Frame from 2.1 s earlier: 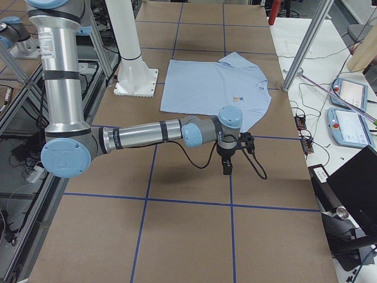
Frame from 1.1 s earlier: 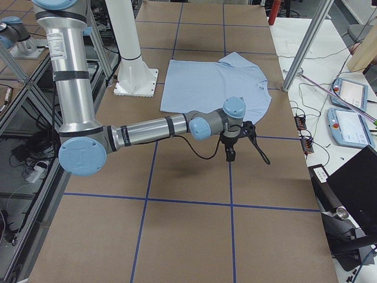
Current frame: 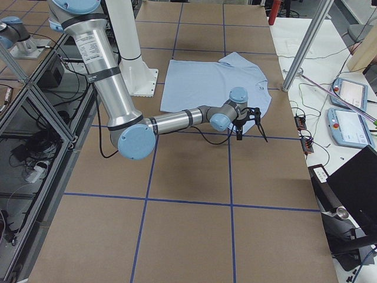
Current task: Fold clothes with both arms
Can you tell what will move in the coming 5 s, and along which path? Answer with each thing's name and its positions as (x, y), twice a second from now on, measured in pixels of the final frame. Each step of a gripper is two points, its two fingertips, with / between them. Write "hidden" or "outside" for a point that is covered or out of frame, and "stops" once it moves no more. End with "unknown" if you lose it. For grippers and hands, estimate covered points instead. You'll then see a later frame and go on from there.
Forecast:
robot's left gripper: outside outside outside outside outside outside outside outside/(222, 1) (228, 5)/(226, 8) (230, 13)/(229, 15) (232, 27)/(232, 30)
robot's right gripper: (239, 126)/(239, 139) (239, 128)/(240, 140) (240, 131)/(240, 140) (241, 131)/(241, 139) (241, 133)/(241, 133) (242, 113)/(242, 113) (245, 99)/(245, 99) (243, 92)/(242, 96) (240, 81)/(240, 93) (244, 83)/(244, 95) (242, 91)/(242, 104)

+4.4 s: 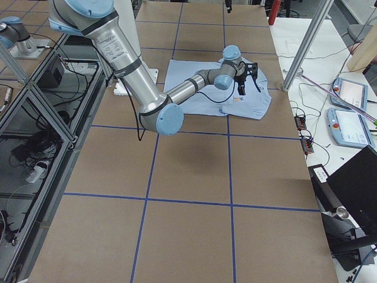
robot's left gripper: (230, 12)/(228, 14) (232, 24)/(231, 26) (234, 39)/(234, 42) (234, 46)/(235, 50) (234, 50)/(234, 54) (233, 52)/(233, 55) (233, 52)/(233, 55) (233, 53)/(233, 56) (234, 55)/(234, 55) (238, 56)/(238, 56) (236, 64)/(236, 64)
robot's right gripper: (244, 82)/(243, 95) (243, 89)/(243, 102) (236, 93)/(236, 107) (235, 95)/(235, 109) (235, 96)/(235, 110) stops

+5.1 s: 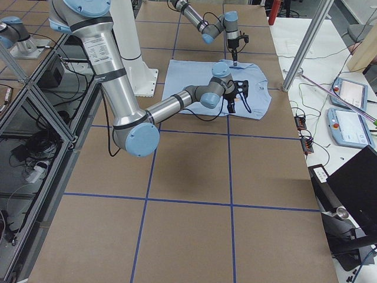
robot's left gripper: (235, 66)/(235, 66) (237, 70)/(237, 70) (238, 71)/(238, 73) (228, 62)/(228, 63) (219, 58)/(219, 58) (212, 58)/(213, 57) (208, 58)/(209, 57) (207, 58)/(208, 57) (207, 58)/(208, 57) (206, 58)/(207, 57) (201, 57)/(204, 57)
robot's right gripper: (234, 99)/(234, 112) (234, 101)/(233, 114) (234, 98)/(233, 111) (222, 90)/(219, 103) (195, 86)/(190, 98) (177, 94)/(170, 105) (167, 100)/(160, 109) (163, 104)/(156, 112) (162, 108)/(158, 112) (160, 111)/(160, 112) (160, 109)/(160, 109)

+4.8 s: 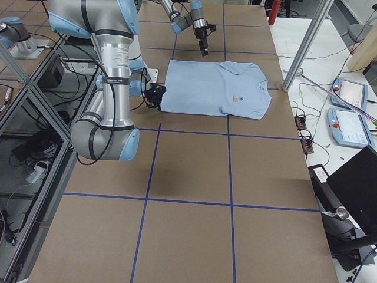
robot's left gripper: (204, 57)/(207, 57) (190, 57)/(193, 58) (174, 59)/(177, 62) (169, 59)/(172, 63) (169, 60)/(172, 64) (169, 61)/(172, 64) (170, 62)/(170, 62) (165, 58)/(165, 58) (162, 54)/(162, 54) (175, 53)/(175, 53) (201, 54)/(201, 54)
robot's right gripper: (160, 111)/(160, 111) (160, 107)/(160, 107) (160, 107)/(160, 107) (160, 107)/(160, 107) (160, 107)/(160, 107) (160, 107)/(160, 107) (160, 107)/(160, 107) (158, 103)/(158, 103) (158, 99)/(158, 99) (178, 95)/(178, 95) (207, 98)/(207, 98)

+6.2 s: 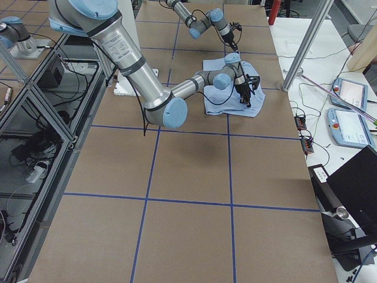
light blue t-shirt: (233, 88) (234, 88) (235, 89) (236, 89) (236, 89) (236, 89) (236, 89) (236, 89) (236, 89) (231, 90) (219, 94)
robot's right gripper: (249, 107)/(249, 107) (252, 109)/(252, 109) (258, 112)/(258, 112) (257, 112)/(257, 112) (254, 104)/(253, 108) (229, 102)/(227, 108) (218, 107)/(214, 114) (215, 109)/(212, 116) (215, 112)/(211, 117) (214, 112)/(213, 113) (198, 108)/(198, 108)

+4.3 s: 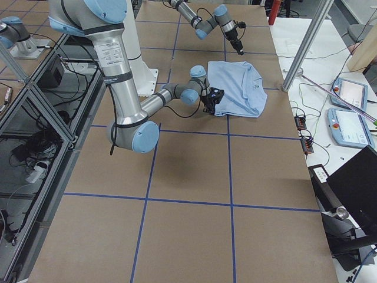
light blue t-shirt: (236, 89) (224, 92) (213, 95) (201, 98) (193, 99) (187, 100) (187, 100) (187, 100) (187, 100) (196, 96) (205, 93)
robot's left gripper: (240, 55)/(242, 56) (240, 56)/(242, 56) (232, 61)/(235, 60) (224, 61)/(228, 59) (211, 61)/(216, 61) (199, 65)/(204, 67) (191, 68)/(197, 71) (191, 70)/(195, 73) (194, 71)/(196, 72) (204, 67)/(204, 67) (226, 62)/(226, 62)
robot's right gripper: (213, 114)/(213, 114) (209, 109)/(209, 110) (186, 104)/(186, 104) (164, 97)/(164, 98) (146, 95)/(145, 95) (154, 90)/(148, 98) (172, 84)/(165, 95) (175, 84)/(168, 95) stops

